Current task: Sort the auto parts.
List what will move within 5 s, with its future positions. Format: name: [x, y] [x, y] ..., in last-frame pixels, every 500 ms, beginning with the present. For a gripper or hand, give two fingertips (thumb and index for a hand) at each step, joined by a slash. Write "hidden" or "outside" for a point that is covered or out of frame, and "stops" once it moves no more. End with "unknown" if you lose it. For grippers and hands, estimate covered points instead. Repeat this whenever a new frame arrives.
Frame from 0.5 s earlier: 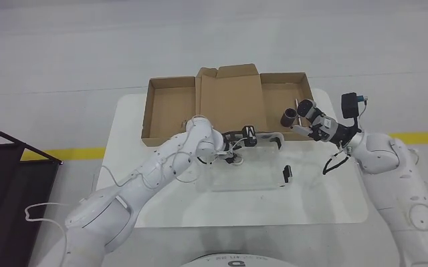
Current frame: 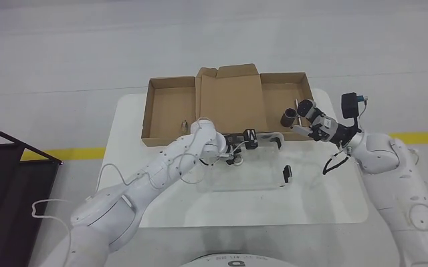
silver metal ring: [237, 160] [240, 154] [243, 149] [230, 135] [212, 119] [192, 105] [182, 96] [174, 91] [176, 103] [175, 106] [172, 105]
robot's left gripper: [237, 151]/[238, 160] [245, 156]/[246, 156] [248, 145]/[248, 145] [239, 130]/[238, 131] [218, 114]/[218, 114] [195, 98]/[195, 99] [184, 90]/[184, 90] [167, 84]/[167, 84] [174, 98]/[174, 98] [173, 103]/[174, 103] [159, 90]/[185, 108]

